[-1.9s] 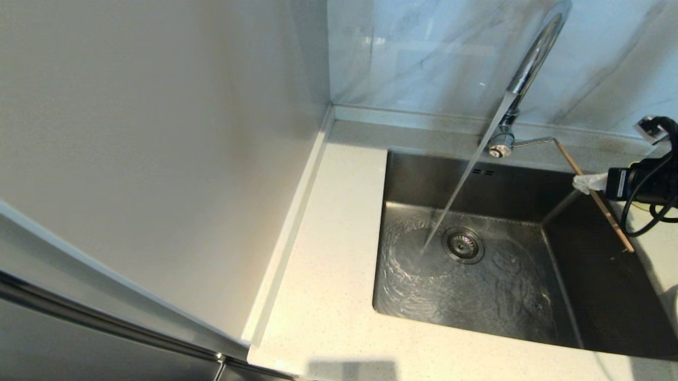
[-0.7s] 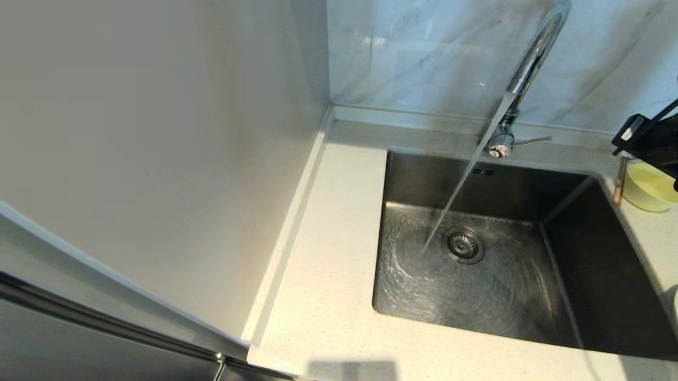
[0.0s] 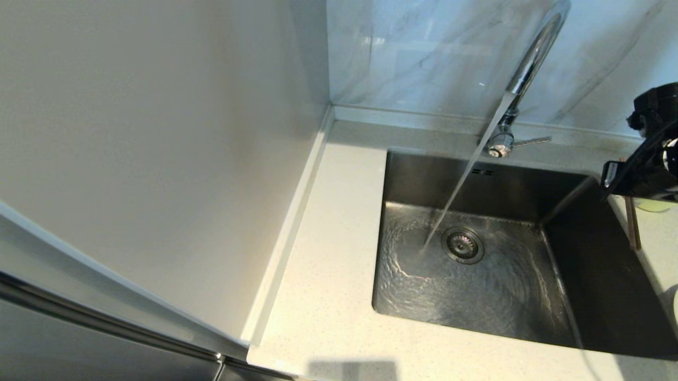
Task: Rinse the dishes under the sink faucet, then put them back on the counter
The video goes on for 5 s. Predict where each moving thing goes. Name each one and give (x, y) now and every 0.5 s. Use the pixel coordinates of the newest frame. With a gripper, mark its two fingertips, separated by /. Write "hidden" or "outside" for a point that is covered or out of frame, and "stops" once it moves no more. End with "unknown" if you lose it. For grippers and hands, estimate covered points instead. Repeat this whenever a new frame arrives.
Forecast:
wooden chopsticks: (629, 203) (637, 207) (673, 176) hidden hidden hidden hidden hidden hidden hidden hidden
robot's right gripper: (623, 192)/(630, 193) (629, 195)/(636, 195) outside outside outside outside outside outside outside outside (640, 170)/outside

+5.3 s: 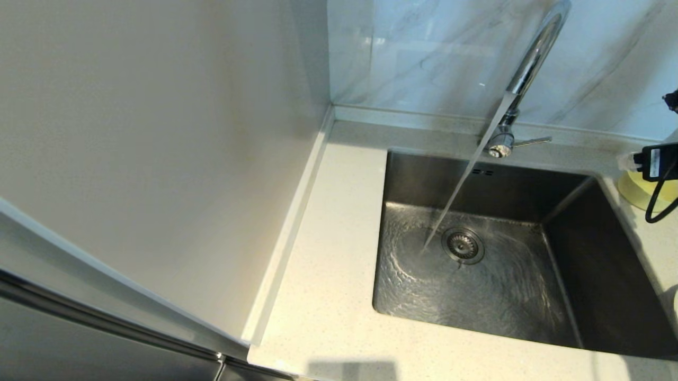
yellow bowl: (649, 186) (649, 186) (649, 186) (649, 186) (649, 186) (649, 186) (652, 188) (648, 194) (608, 202) (540, 201) (498, 185)
robot's right gripper: (622, 162)/outside (648, 150)/outside (642, 188)/outside (617, 188)/(674, 185) (612, 182)/(668, 178) (606, 189)/(660, 185) (626, 190)/(635, 190) (628, 183)/(629, 183) (585, 204)/(586, 204) (520, 199)/(521, 198) (482, 187)/(483, 187)

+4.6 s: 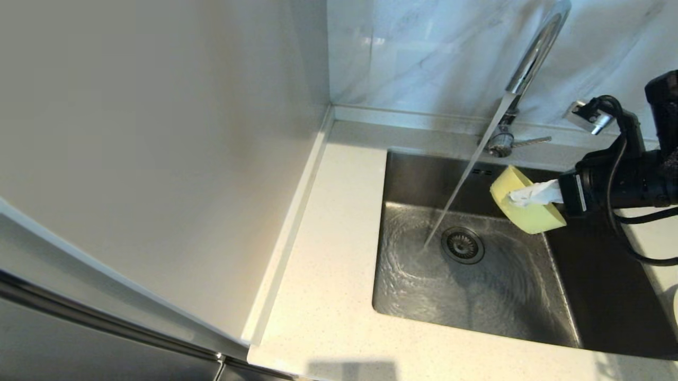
yellow bowl: (528, 200) (491, 181) (480, 180) (485, 183) (506, 190) (509, 184) (509, 179) (499, 176) (508, 178) (563, 186) (618, 195)
robot's right gripper: (512, 199)/(512, 199) (476, 183)/(476, 182) (463, 185)/(463, 184) (462, 182)/(463, 182) (492, 178)/(493, 178) (512, 142)/(512, 143) (509, 150)/(509, 151) (495, 148)/(496, 149) (492, 148)/(492, 149) (536, 182)/(537, 183) (602, 183)/(604, 183)

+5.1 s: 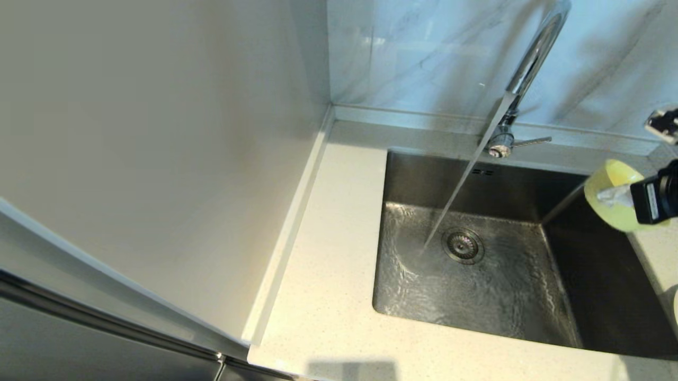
yellow bowl: (625, 196) (646, 183) (666, 170) (673, 181) (675, 190) (675, 204) (672, 215) stops
robot's right gripper: (600, 199)/(602, 198) (613, 191)/(615, 190) (634, 178)/(636, 177) (649, 190)/(650, 190) (652, 196)/(654, 196) (653, 209)/(654, 209) (649, 218)/(650, 218) (653, 217)/(655, 217) (638, 217)/(675, 210) (650, 182)/outside (674, 162)/(675, 162)

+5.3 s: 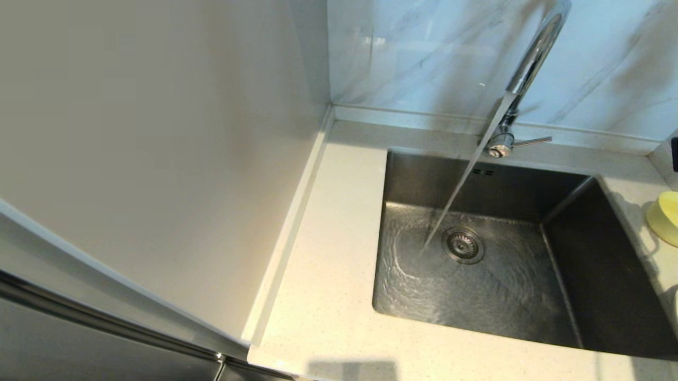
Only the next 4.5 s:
robot's right gripper: outside (672, 174)/(673, 174) outside outside outside outside outside stops

